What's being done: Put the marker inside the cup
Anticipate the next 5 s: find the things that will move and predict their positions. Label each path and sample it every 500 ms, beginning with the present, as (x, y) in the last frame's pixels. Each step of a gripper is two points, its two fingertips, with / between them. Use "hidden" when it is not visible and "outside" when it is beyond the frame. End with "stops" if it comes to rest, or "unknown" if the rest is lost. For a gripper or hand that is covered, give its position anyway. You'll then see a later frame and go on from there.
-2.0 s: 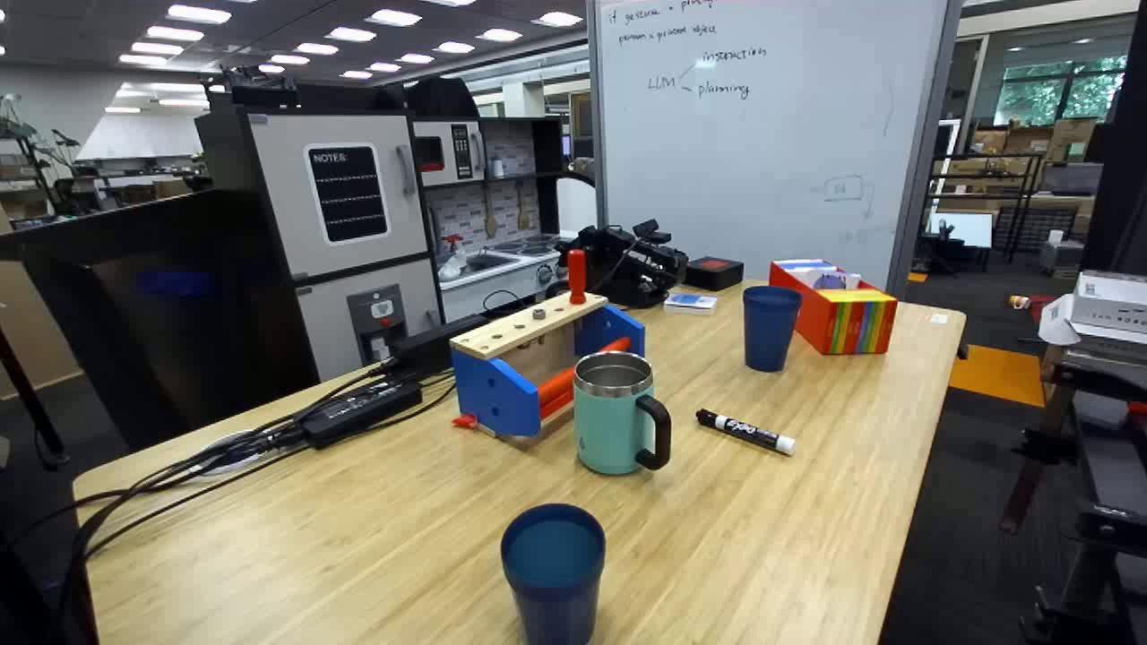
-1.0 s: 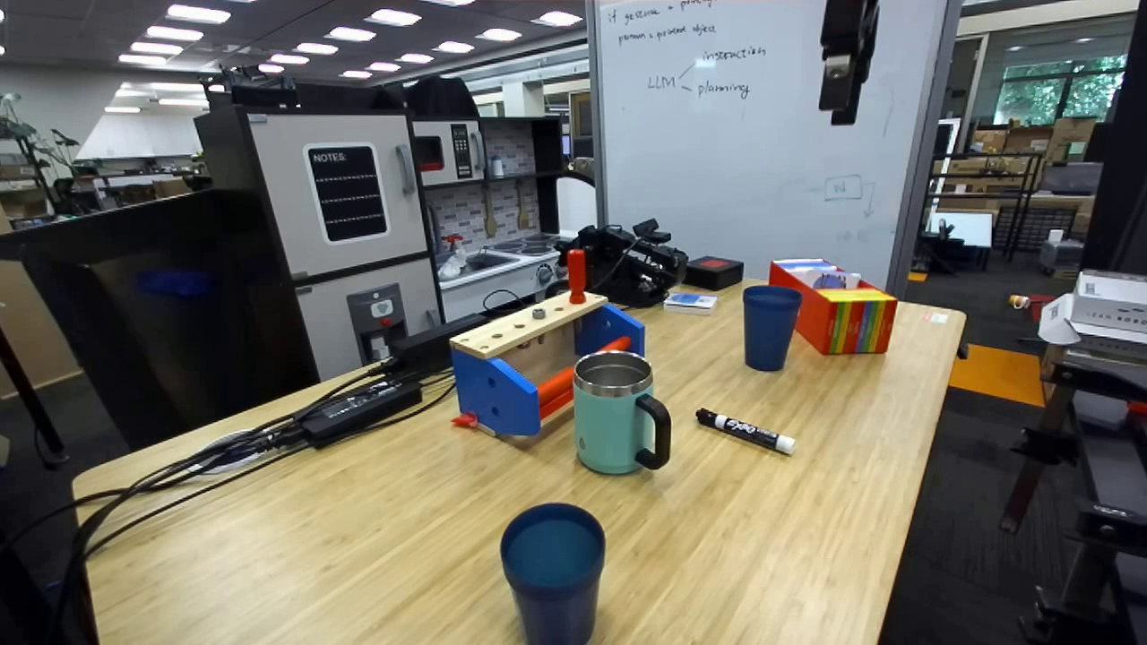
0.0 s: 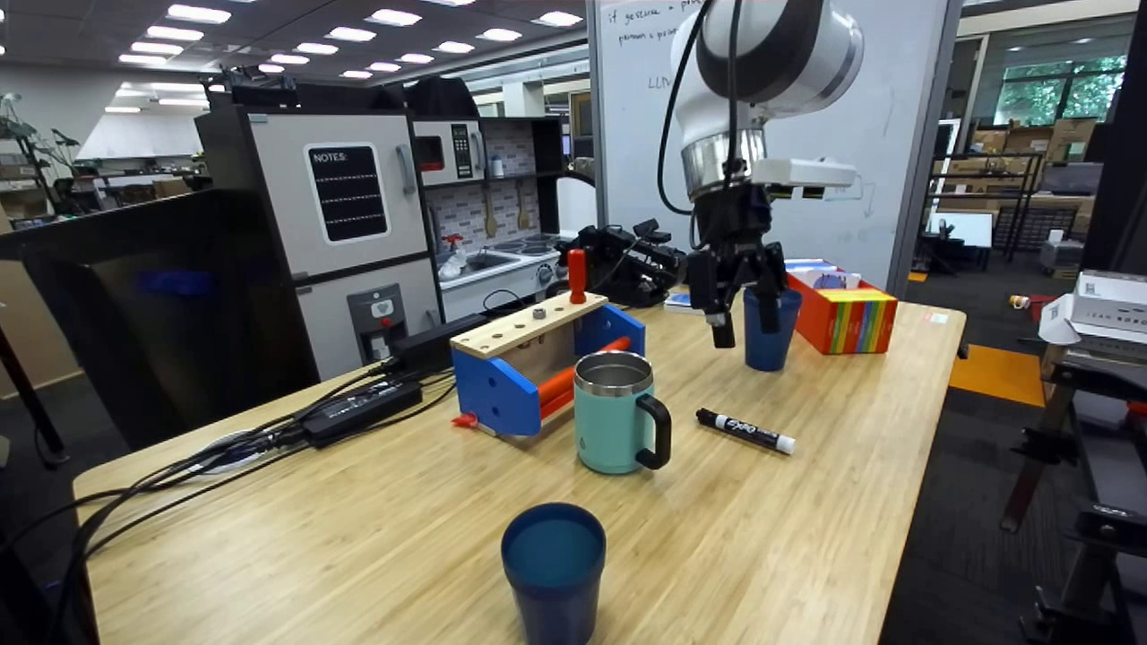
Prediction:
black and white marker: (746, 432) (746, 432) (746, 432) (744, 433) (743, 435) (748, 435) (764, 421) (801, 372) (815, 337) (815, 322) (814, 309)
gripper: (768, 332)/(727, 347) (765, 337)/(724, 352) (764, 368)/(721, 393) (768, 408)/(727, 437) (753, 424)/(728, 442) (741, 432)/(733, 438) (763, 426)/(755, 431) (795, 371)/(786, 374) (818, 324)/(807, 327) (815, 313)/(804, 316) (817, 301)/(805, 303)

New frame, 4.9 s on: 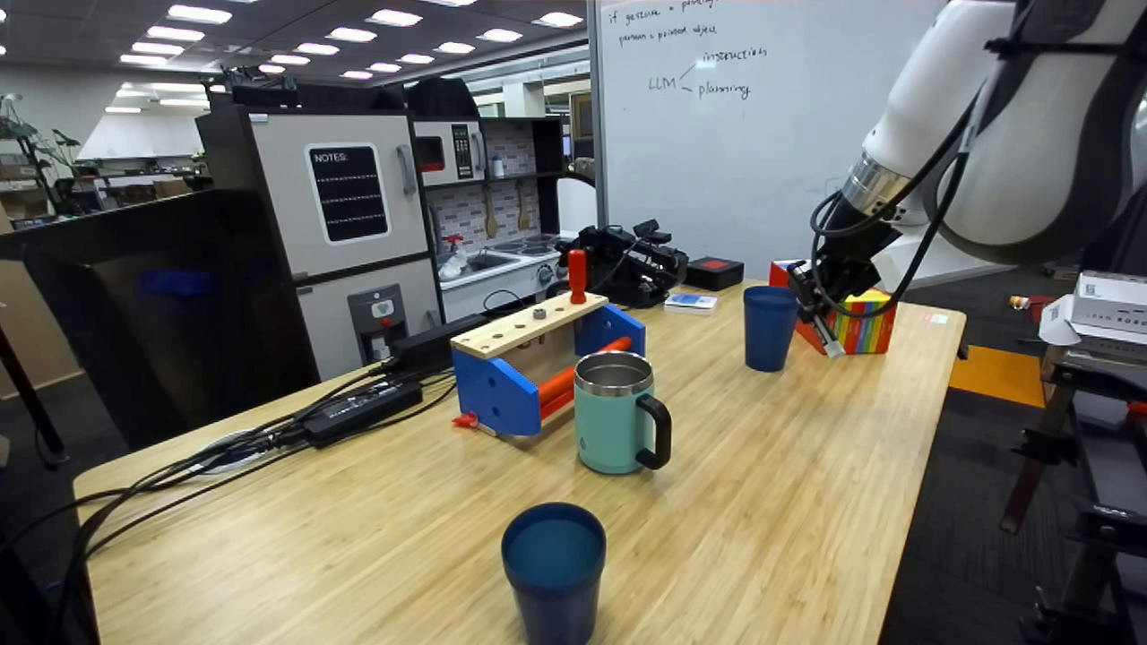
black and white marker: (815, 321) (812, 275) (808, 229) (804, 187) (798, 189) (791, 192) (780, 204) (764, 229) (752, 250) (746, 266) (740, 279)
gripper: (816, 312)/(804, 315) (828, 238)/(815, 239) (824, 192)/(811, 192) (812, 190)/(800, 190) (812, 188)/(800, 189) (805, 193)/(792, 194) (798, 201)/(786, 202) (777, 221)/(765, 221) (760, 264)/(749, 264) (765, 282)/(754, 283) (755, 274)/(719, 276)

